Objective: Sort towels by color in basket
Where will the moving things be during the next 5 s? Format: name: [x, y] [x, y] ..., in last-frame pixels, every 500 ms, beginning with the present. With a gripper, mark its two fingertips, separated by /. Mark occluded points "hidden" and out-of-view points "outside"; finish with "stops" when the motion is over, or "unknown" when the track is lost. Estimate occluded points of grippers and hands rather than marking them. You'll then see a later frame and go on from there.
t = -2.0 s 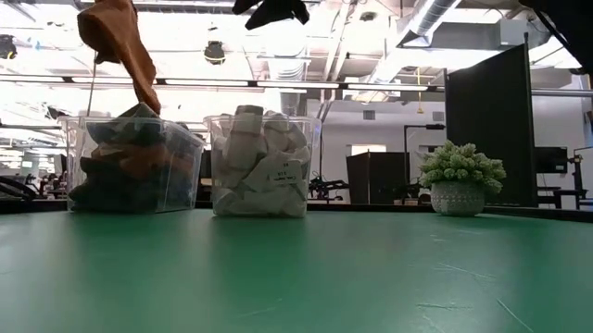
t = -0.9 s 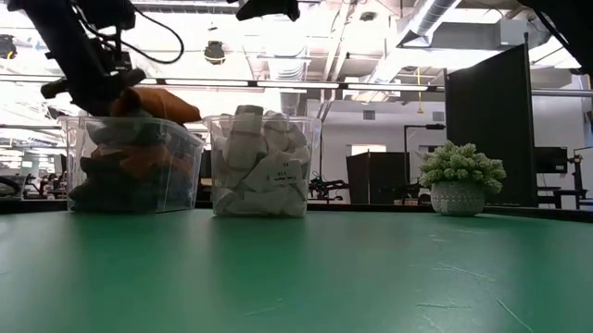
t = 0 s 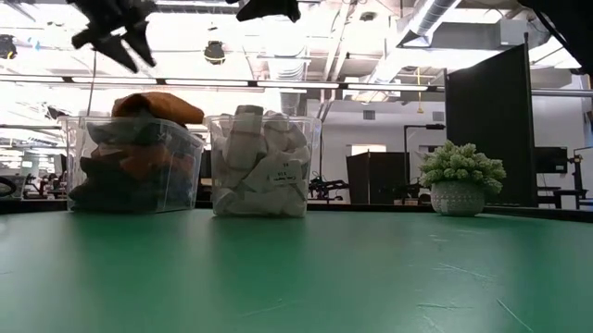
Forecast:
orange towel: [156, 110] [153, 116] [147, 125] [147, 126] [145, 129] [143, 134] [141, 138] [138, 139] [135, 139] [135, 137] [135, 134]
robot's left gripper: [136, 74]/[151, 69] [168, 115]/[179, 107] [162, 145]/[170, 142] [170, 84]/[178, 81] [162, 171]/[171, 170] [174, 105]/[178, 106] [169, 174]/[167, 178] [166, 134]/[164, 138] [168, 149]/[165, 154] [171, 142]/[169, 146] [171, 64]/[172, 61]
robot's right gripper: [228, 1]/[239, 18] outside/[239, 17] outside/[236, 13] outside/[235, 11] outside outside outside outside outside outside outside

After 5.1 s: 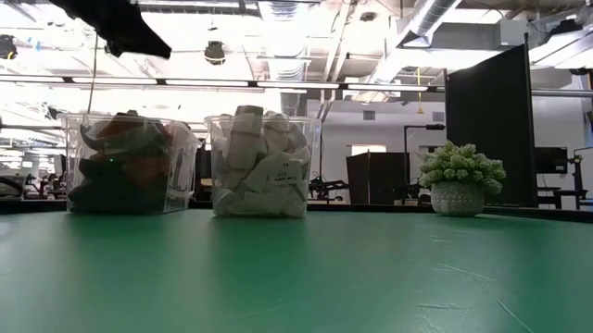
robot's left gripper: [169, 57]/[170, 52] outside [185, 8]/outside [165, 20]/[163, 9] [177, 39]/[174, 27] [175, 72]/[172, 62] [173, 98]/[171, 92] [172, 107]/[169, 104] [169, 118]/[165, 117] stops
robot's right gripper: outside [351, 10]/[355, 24] [387, 48]/[389, 63] [410, 74]/[411, 91] [427, 82]/[426, 96] [427, 114]/[428, 125] [428, 127]/[430, 137] [448, 181]/[453, 188] stops

